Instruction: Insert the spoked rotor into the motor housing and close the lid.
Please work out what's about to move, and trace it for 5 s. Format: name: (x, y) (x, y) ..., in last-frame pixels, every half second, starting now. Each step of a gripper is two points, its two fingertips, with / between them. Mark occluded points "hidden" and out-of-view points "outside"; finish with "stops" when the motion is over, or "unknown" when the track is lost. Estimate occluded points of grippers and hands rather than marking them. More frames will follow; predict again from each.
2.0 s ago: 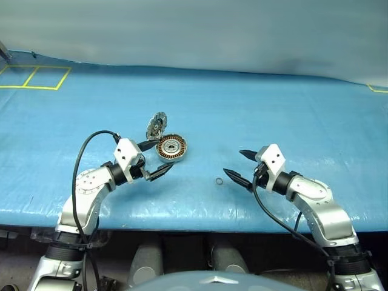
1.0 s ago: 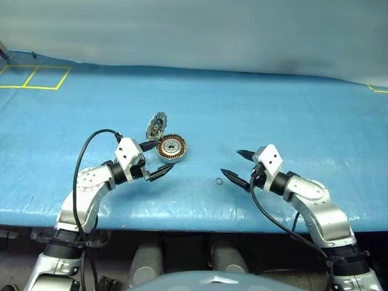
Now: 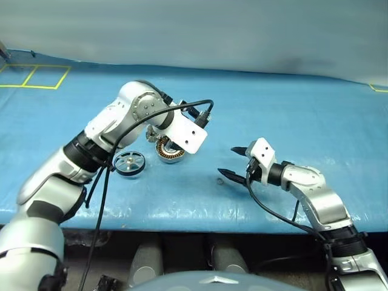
motor housing with copper coils: (172, 149) (172, 149) (172, 149) (172, 149) (172, 149) (172, 149) (172, 149) (173, 148) (175, 147) (199, 149) (196, 157)
round metal motor lid: (158, 127) hidden hidden (158, 127) (158, 127) (158, 127) (158, 127) (158, 126) (162, 125) (189, 121) (193, 128)
left gripper: (184, 125)/(167, 147) (181, 132)/(161, 155) (177, 134)/(160, 154) (173, 136)/(158, 154) (172, 138)/(158, 155) (172, 139)/(159, 156) (171, 144)/(162, 156) (172, 145)/(164, 155) (175, 144)/(167, 154) (197, 145)/(190, 155) (195, 153)/(189, 164)
right gripper: (230, 149)/(217, 169) (244, 157)/(231, 178) (243, 156)/(230, 177) (242, 156)/(230, 177) (241, 157)/(229, 177) (241, 156)/(229, 177) (241, 156)/(228, 176) (241, 154)/(226, 174) (241, 153)/(225, 173) (246, 157)/(228, 174) (249, 159)/(229, 174)

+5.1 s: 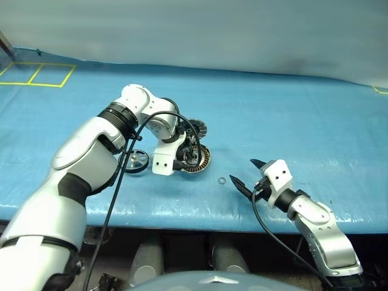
motor housing with copper coils: (195, 159) (194, 165) (194, 168) (193, 168) (191, 168) stops
round metal motor lid: (193, 129) (195, 135) (198, 138) (195, 139) (192, 139) stops
small metal ring: (222, 181) (222, 181) (222, 181) (221, 180) (220, 180) (219, 179) (219, 179) (220, 178) (217, 172) (197, 162) (189, 165)
left gripper: (194, 155)/(189, 166) (194, 157)/(188, 171) (195, 156)/(188, 173) (192, 155)/(189, 177) (189, 157)/(191, 184) (185, 158)/(191, 182) (181, 156)/(190, 179) (180, 156)/(190, 179) (176, 158)/(186, 180) (173, 157)/(183, 178) (170, 159)/(182, 179)
right gripper: (250, 159)/(229, 175) (251, 159)/(230, 174) (252, 159)/(231, 173) (249, 160)/(228, 175) (245, 161)/(225, 177) (236, 165)/(219, 182) (228, 170)/(216, 184) (223, 174)/(217, 180) (219, 168)/(214, 174) (198, 159)/(195, 166) (190, 161)/(187, 167)

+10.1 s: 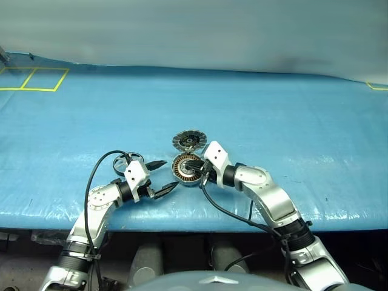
left gripper: (167, 162)/(179, 182) (167, 162)/(179, 182) (163, 152)/(176, 172) (149, 142)/(158, 164) (137, 136)/(140, 160) (132, 141)/(128, 164) (131, 148)/(124, 170) (130, 148)/(120, 168) (131, 152)/(120, 171) (131, 158)/(120, 174) (133, 157)/(123, 172)
right gripper: (186, 162)/(185, 167) (185, 162)/(186, 165) (182, 155)/(183, 158) (191, 164)/(190, 167) (197, 173)/(196, 176) (196, 174)/(195, 176) (195, 173)/(194, 176) (195, 173)/(194, 175) (195, 173)/(195, 175) stops

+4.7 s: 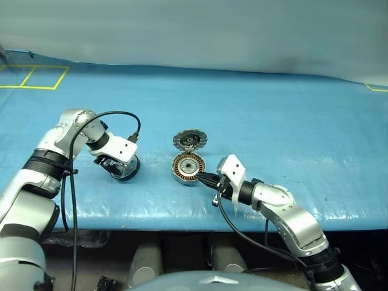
spoked rotor: (125, 167) (129, 163) (150, 161) (170, 159) (182, 157) (185, 159) (184, 158) (189, 162) (189, 165) stops
left gripper: (131, 159)/(120, 175) (135, 155)/(125, 170) (153, 152)/(146, 169) (171, 150)/(165, 168) (182, 148)/(177, 166) (185, 148)/(179, 166) (185, 146)/(177, 167) (185, 140)/(179, 166) (185, 141)/(180, 165) (183, 149)/(176, 173) (180, 154)/(178, 177)
right gripper: (196, 173)/(196, 176) (199, 172)/(198, 174) (206, 176)/(205, 178) (209, 180)/(208, 182) (209, 183)/(208, 185) (209, 183)/(208, 185) (209, 183)/(208, 185) (209, 182)/(208, 184) (209, 181)/(208, 183) (209, 177)/(208, 180) (197, 167)/(197, 170)

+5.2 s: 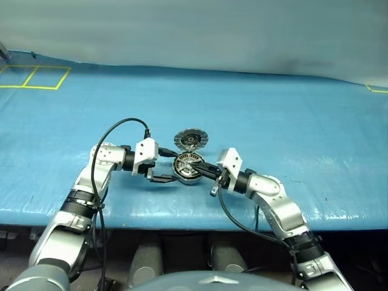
round metal motor lid: (191, 139) (191, 140) (191, 140) (190, 140) (190, 142) (188, 152) (185, 166) stops
left gripper: (179, 155)/(179, 178) (173, 153)/(175, 176) (171, 156)/(174, 178) (168, 160)/(174, 181) (166, 158)/(172, 179) (161, 157)/(169, 176) (157, 155)/(165, 174) (160, 155)/(168, 175) (166, 157)/(173, 176) stops
right gripper: (190, 162)/(190, 165) (185, 167)/(185, 170) (194, 158)/(194, 161) (214, 127)/(213, 129) (191, 120)/(190, 123) (187, 144)/(186, 146) (183, 161)/(183, 164) (185, 152)/(180, 159) (188, 145)/(174, 162) (188, 151)/(175, 167) (186, 152)/(176, 166)

